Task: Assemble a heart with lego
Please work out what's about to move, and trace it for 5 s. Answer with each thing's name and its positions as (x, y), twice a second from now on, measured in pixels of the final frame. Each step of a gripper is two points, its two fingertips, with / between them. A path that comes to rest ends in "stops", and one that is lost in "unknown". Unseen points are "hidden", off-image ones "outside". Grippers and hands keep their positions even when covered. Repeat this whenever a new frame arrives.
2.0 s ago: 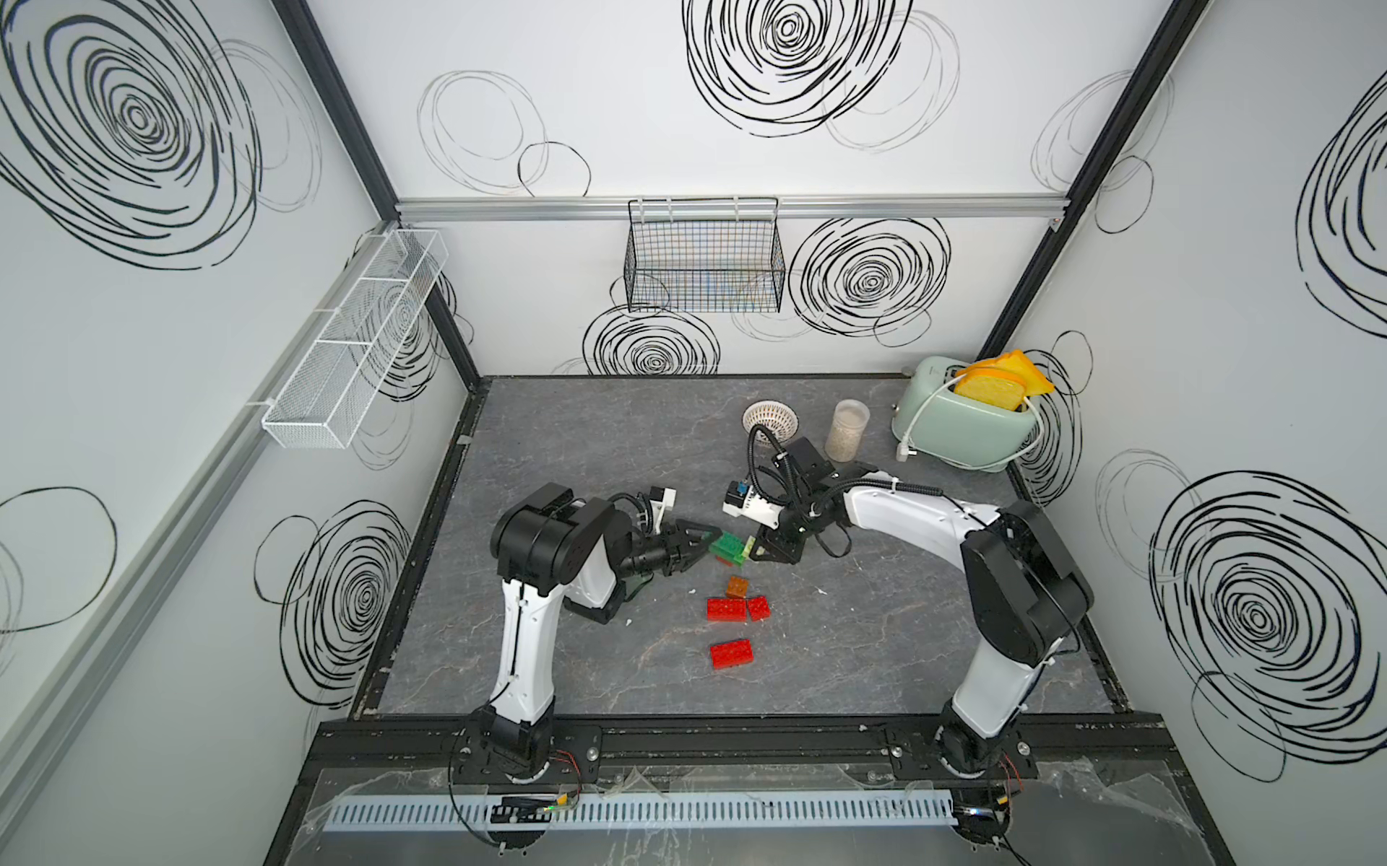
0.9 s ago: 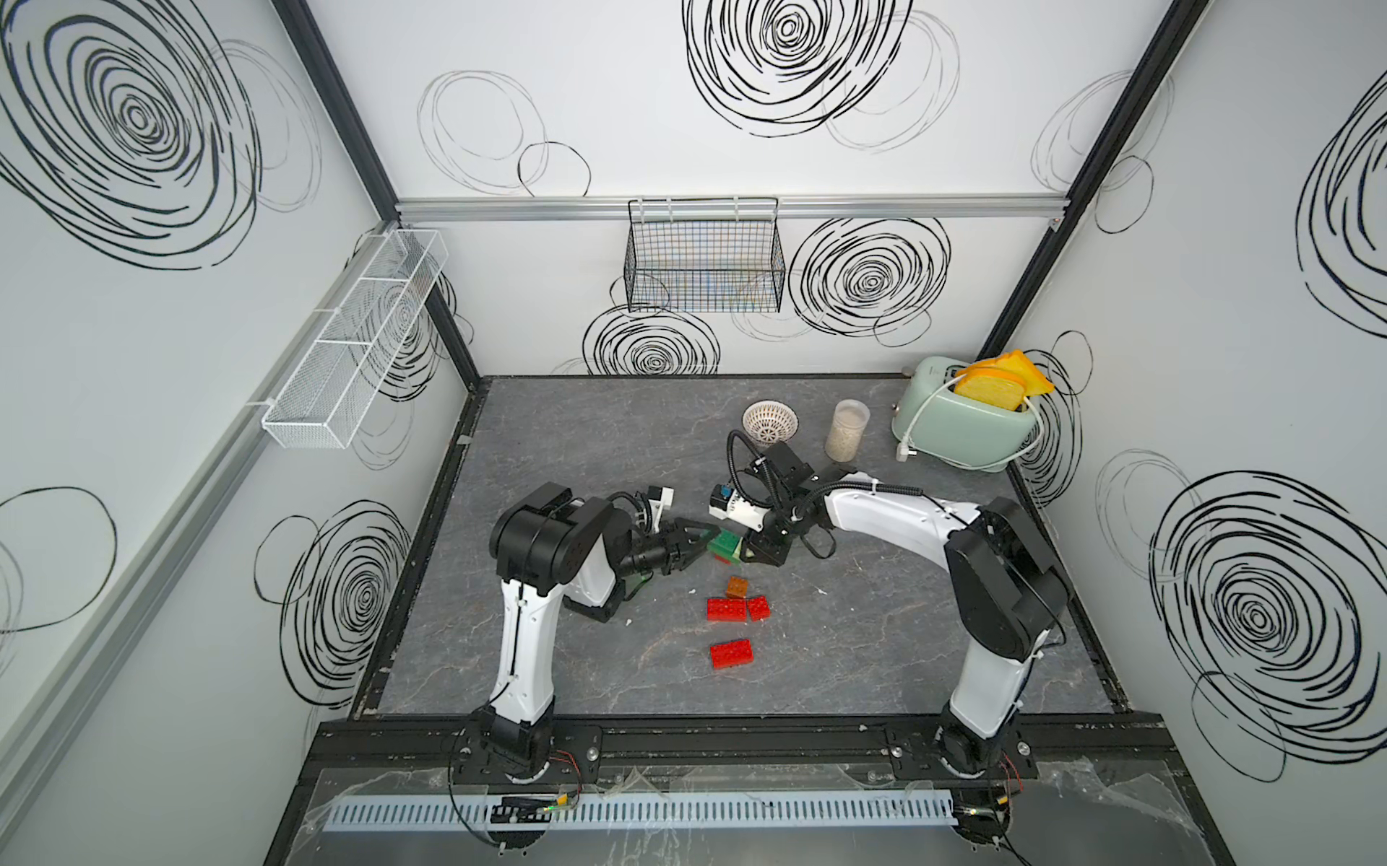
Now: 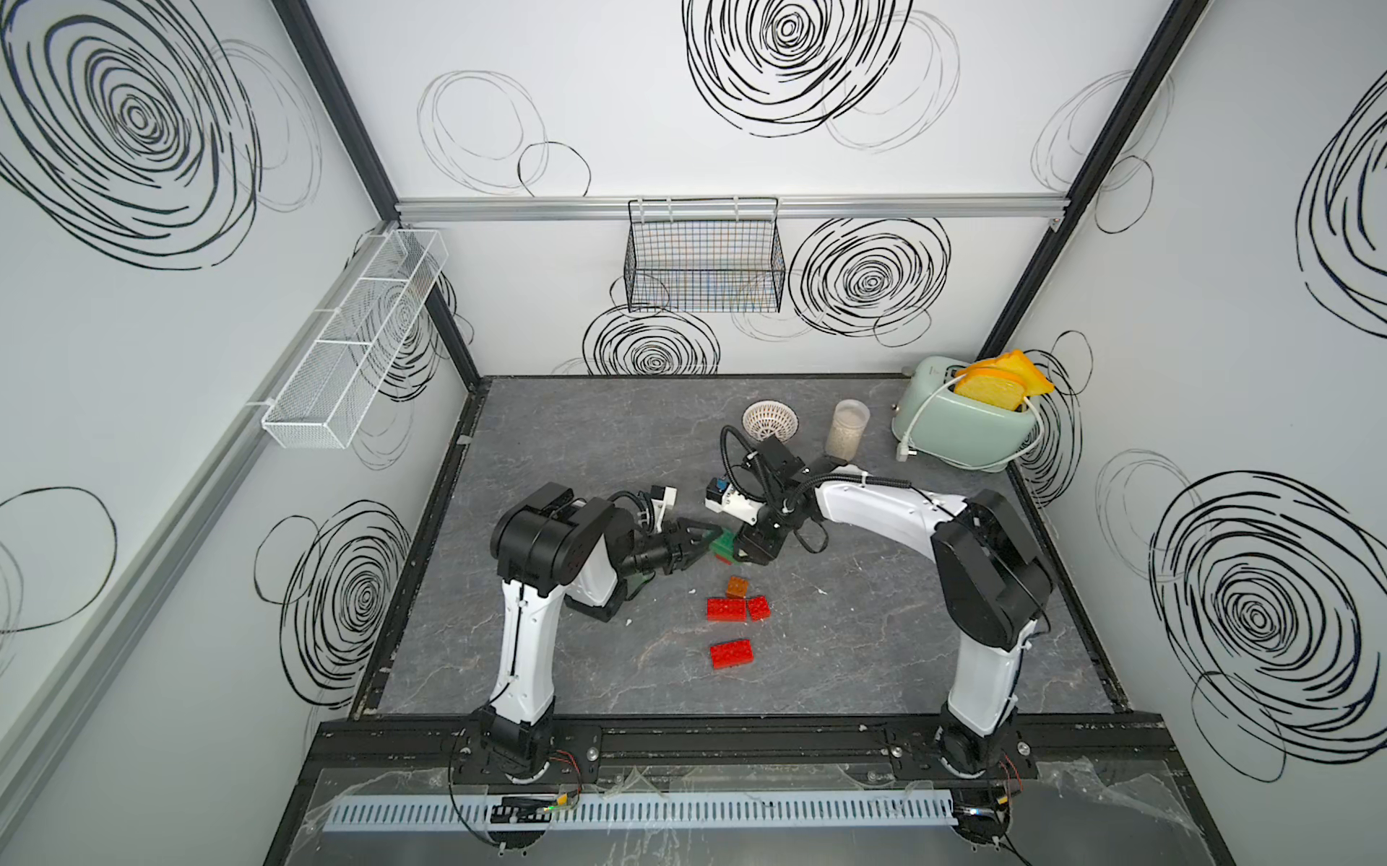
green lego base: (728, 548) (717, 543) (709, 541) (709, 541) (710, 541) (712, 541) (708, 540) (700, 536) stops
lime lego brick: (741, 550) (732, 546) (724, 543) (724, 543) (725, 543) (727, 543) (723, 543) stops
long red lego brick: (726, 608) (726, 608) (726, 608) (726, 608) (726, 602) (726, 576) (723, 523) (709, 507) (696, 511) (688, 519) (685, 520)
left gripper: (722, 530)/(711, 550) (709, 526)/(700, 546) (698, 524)/(689, 543) (698, 524)/(689, 543) (699, 523)/(690, 543) (701, 522)/(693, 543) (697, 514)/(687, 542) (689, 508)/(678, 540) stops
right gripper: (737, 561)/(748, 537) (732, 598)/(739, 574) (723, 627)/(725, 598) (722, 626)/(724, 598) (726, 618)/(730, 591) (728, 590)/(734, 565) (722, 536)/(730, 514) (707, 518)/(715, 496) (694, 519)/(703, 500) stops

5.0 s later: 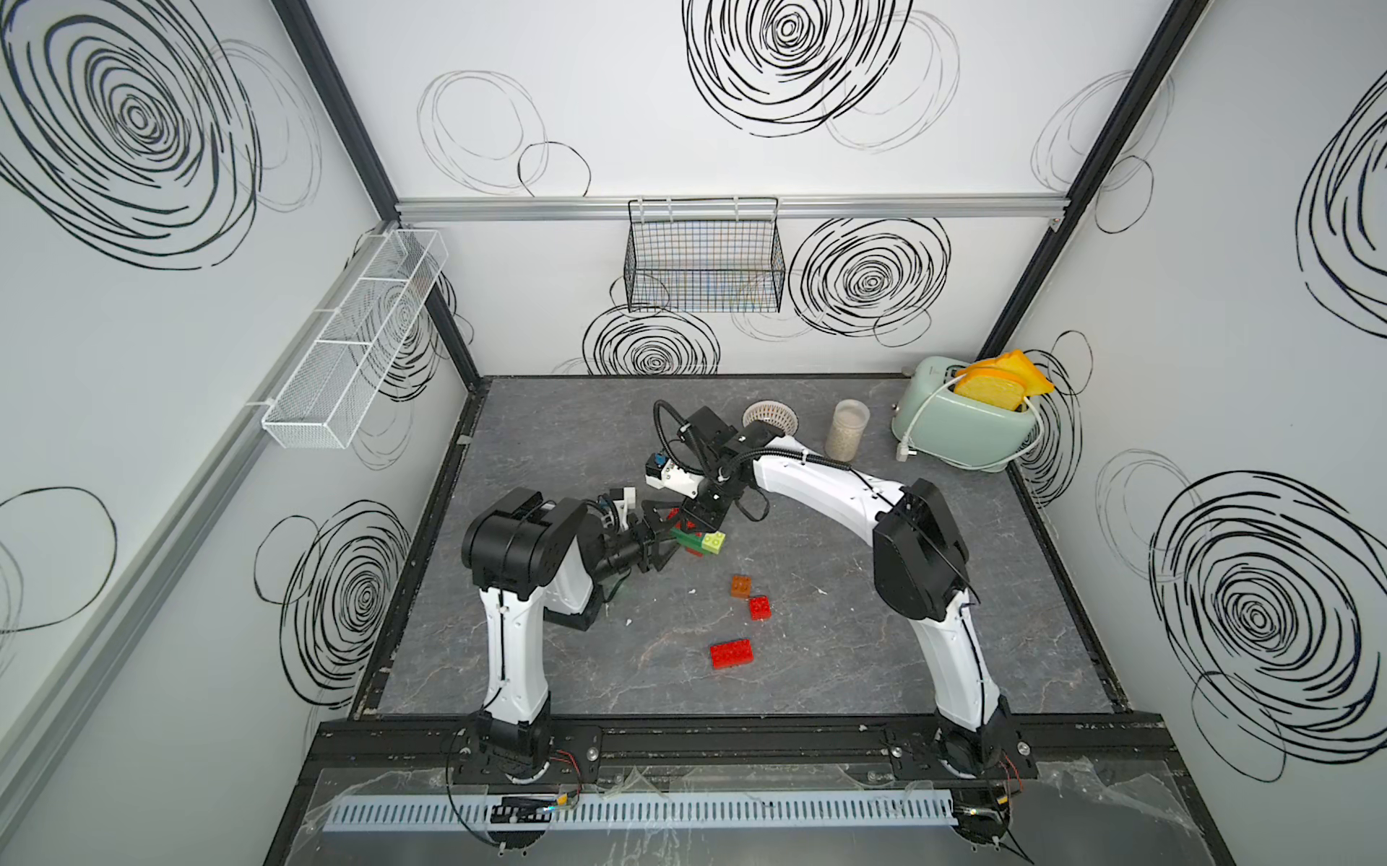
right gripper: (689, 528)/(698, 509) (688, 530)/(696, 510) (686, 530)/(694, 511) (684, 530)/(692, 511) (680, 530)/(689, 511) (678, 530)/(687, 511) (678, 532)/(689, 511) (699, 524)/(712, 501) (723, 622)/(728, 597) (726, 666)/(727, 637) (730, 668)/(730, 639)

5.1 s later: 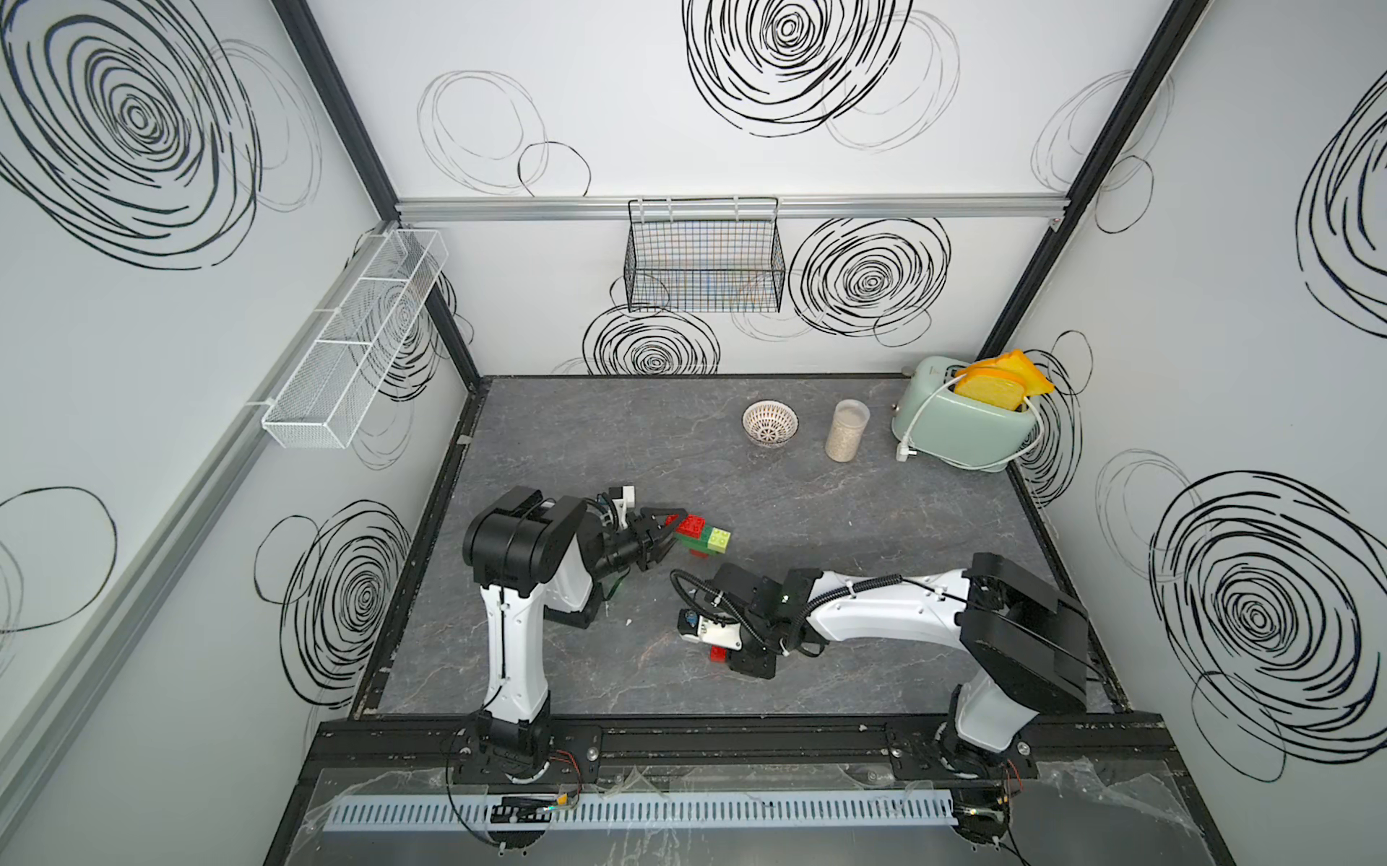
long red lego brick: (728, 649) (737, 563) (736, 544) (732, 546) (730, 548) (730, 549) (730, 549) (730, 548) (730, 549) (728, 551) (713, 547)
right gripper: (730, 667)/(730, 639) (736, 578)/(745, 554) (736, 559)/(745, 535) (734, 561)/(742, 537) (730, 561)/(739, 537) (726, 562)/(736, 538) (723, 560)/(733, 538) (722, 559)/(732, 537) (722, 559)/(732, 537) (728, 550)/(740, 527) (733, 568)/(745, 543)

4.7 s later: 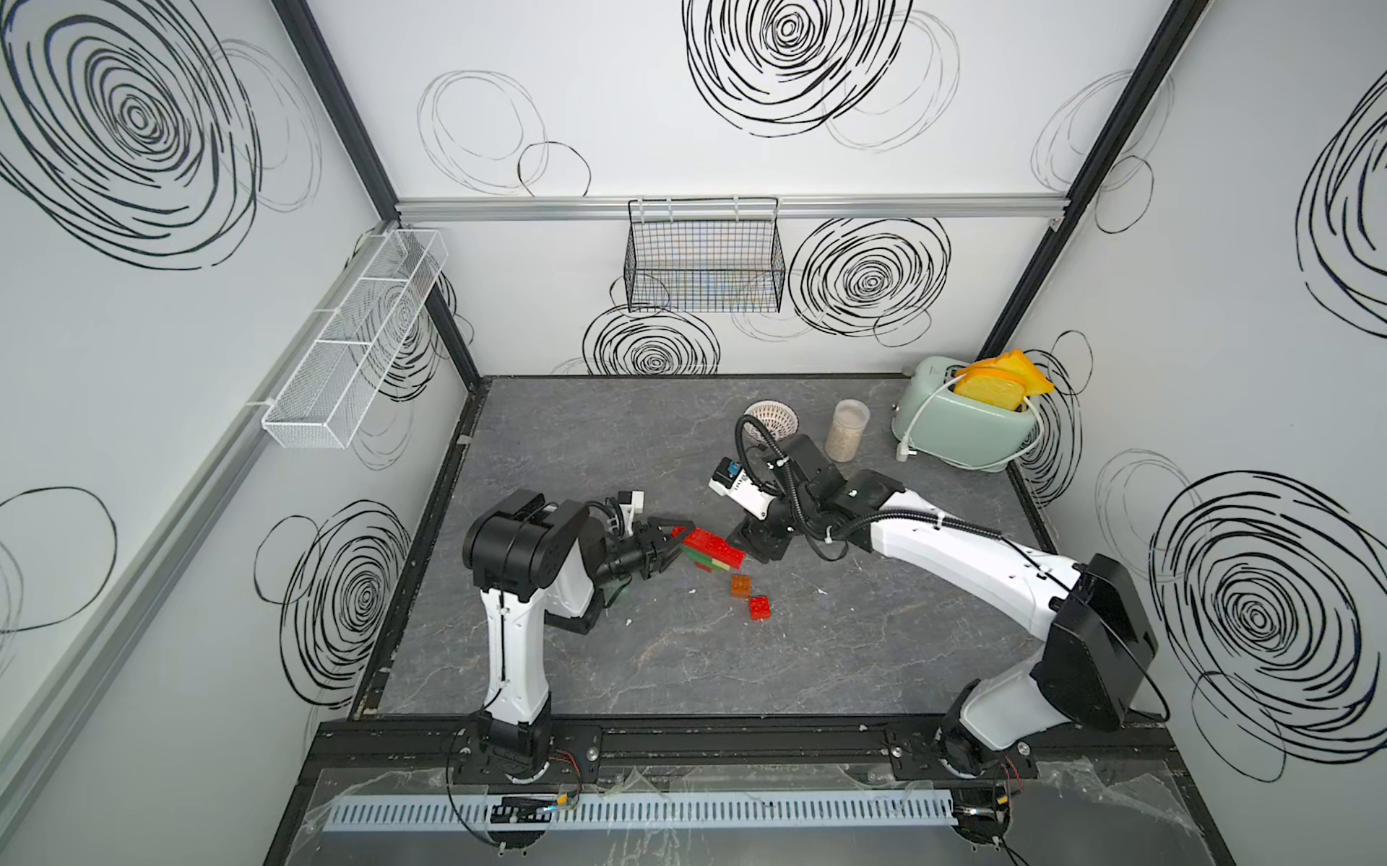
green lego base: (707, 554) (683, 548) (674, 546) (683, 548) (693, 550) stops
lime lego brick: (722, 559) (701, 551) (693, 548) (702, 551) (710, 554) stops
long red lego brick: (693, 539) (671, 535) (663, 533) (671, 534) (680, 536) stops
long red lego brick: (726, 552) (704, 543) (695, 540) (705, 543) (714, 547) stops
brown lego brick: (739, 585) (739, 585) (739, 580) (738, 558) (737, 535) (734, 522) (727, 535) stops
left gripper: (693, 526)/(680, 552) (671, 523)/(660, 549) (663, 522)/(652, 548) (671, 523)/(660, 549) (680, 523)/(668, 551) stops
right gripper: (732, 543)/(746, 520) (734, 585)/(744, 558) (733, 595)/(742, 571) (734, 572)/(743, 549) (736, 549)/(744, 527) (734, 534)/(742, 513) (724, 547)/(734, 527) stops

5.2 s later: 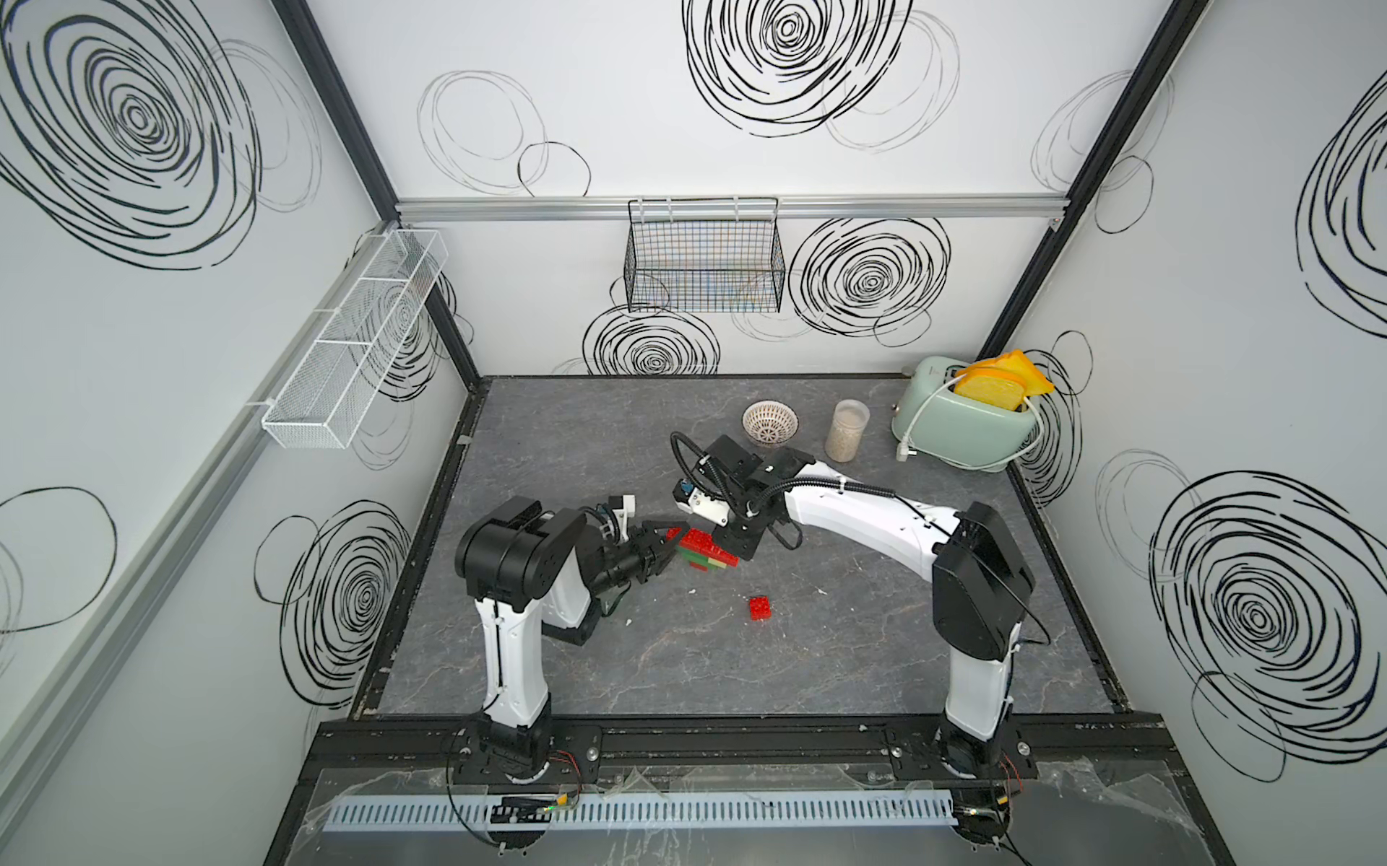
right gripper: (715, 546)/(726, 528) (715, 546)/(726, 528) (715, 546)/(726, 528) (715, 546)/(726, 528) (713, 546)/(724, 528) (715, 546)/(726, 527) (715, 551)/(726, 532) (715, 554)/(726, 535) (713, 554)/(726, 537) (715, 544)/(732, 523) (747, 602)/(767, 584)

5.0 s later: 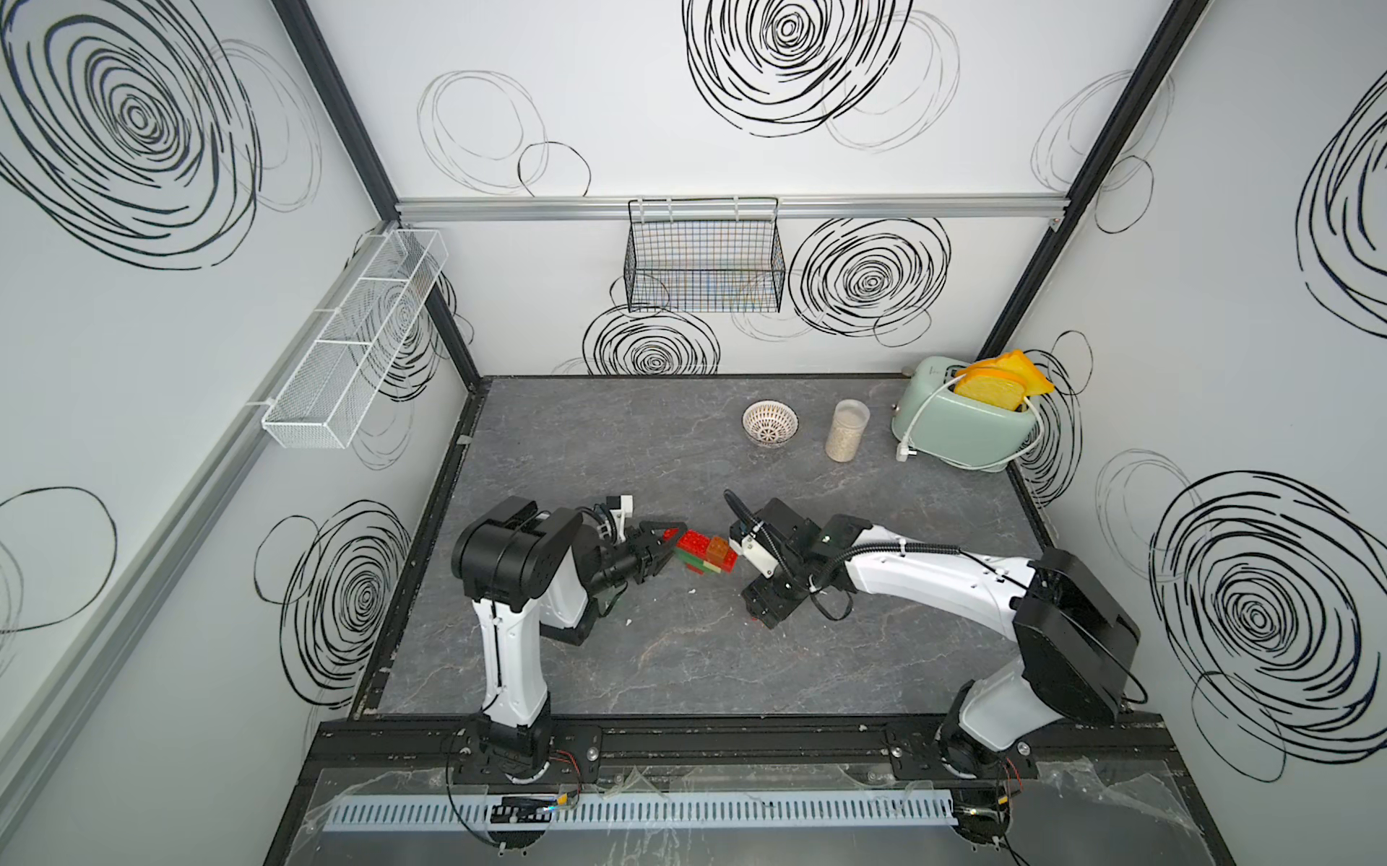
green lego base: (696, 554) (696, 554) (696, 554) (696, 554) (696, 554) (696, 554) (722, 567) stops
lime lego brick: (711, 563) (711, 563) (711, 563) (711, 563) (711, 563) (711, 563) (737, 576) stops
long red lego brick: (685, 539) (685, 539) (685, 539) (685, 539) (685, 539) (685, 539) (713, 552) stops
long red lego brick: (720, 556) (720, 556) (720, 556) (720, 556) (720, 556) (720, 556) (746, 569) stops
brown lego brick: (717, 552) (717, 552) (717, 552) (717, 552) (717, 552) (717, 552) (743, 565) stops
small red lego brick: hidden hidden hidden hidden hidden hidden hidden (772, 507) (758, 508) (746, 517) (737, 528)
left gripper: (685, 526)/(672, 552) (685, 526)/(672, 552) (685, 526)/(672, 552) (685, 526)/(672, 552) (685, 526)/(672, 552) (685, 526)/(672, 552) (713, 537)/(698, 563) (702, 532)/(692, 559) stops
right gripper: (750, 606)/(769, 589) (737, 615)/(763, 598) (737, 609)/(763, 592) (743, 611)/(766, 594) (746, 613)/(765, 598) (750, 606)/(769, 591) (802, 539)/(819, 526) (775, 521)/(789, 503) (757, 519)/(769, 500) (745, 528)/(755, 508) (737, 541)/(746, 520)

